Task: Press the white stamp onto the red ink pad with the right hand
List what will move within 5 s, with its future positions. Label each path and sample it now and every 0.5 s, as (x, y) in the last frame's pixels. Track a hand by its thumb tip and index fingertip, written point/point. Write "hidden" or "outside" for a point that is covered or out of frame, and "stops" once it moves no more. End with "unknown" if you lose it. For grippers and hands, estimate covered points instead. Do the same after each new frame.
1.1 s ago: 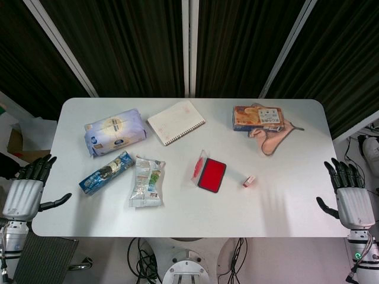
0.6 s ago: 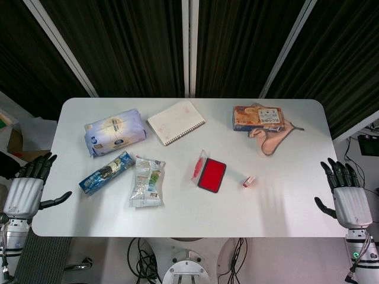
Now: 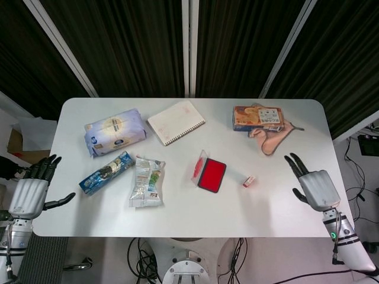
small white stamp: (249, 181) (249, 181) (249, 181) (249, 181) (248, 181) (248, 181) (248, 180) (248, 178) (237, 175) (221, 174) (217, 173)
left robot hand: (75, 194)/(60, 157) (75, 195)/(61, 159) (73, 195)/(58, 160) (74, 196)/(59, 160) (73, 195)/(59, 159) (73, 195)/(58, 159) (72, 195)/(58, 159) (71, 195)/(57, 160) (70, 195)/(55, 160) stops
right robot hand: (294, 189)/(285, 156) (258, 184)/(242, 164) (258, 186)/(242, 169) (254, 184)/(244, 173) (251, 184)/(244, 176) (249, 183)/(244, 177) (249, 183)/(245, 178) (248, 181)/(245, 176) (237, 179)/(234, 173) (221, 177)/(218, 171) (216, 176)/(213, 170)

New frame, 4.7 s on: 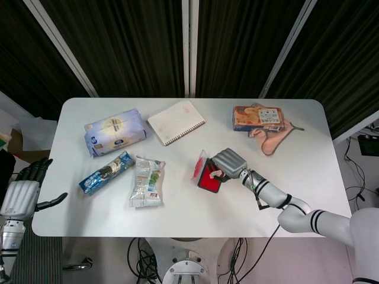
small white stamp: (216, 174) (218, 173) (218, 172) (218, 171) (221, 169) (238, 174) (249, 180) stops
left robot hand: (67, 193)/(52, 160) (67, 192)/(53, 159) (66, 193)/(52, 159) (65, 193)/(51, 159) (67, 193)/(52, 159) (72, 194)/(58, 160) stops
right robot hand: (215, 177)/(212, 170) (217, 176)/(213, 170) (217, 175)/(214, 169) (217, 175)/(214, 169) (220, 172)/(217, 166) (237, 177)/(235, 171) (248, 182)/(245, 177) (248, 184)/(246, 178) (248, 184)/(245, 178) (249, 184)/(245, 178) (249, 183)/(242, 174)

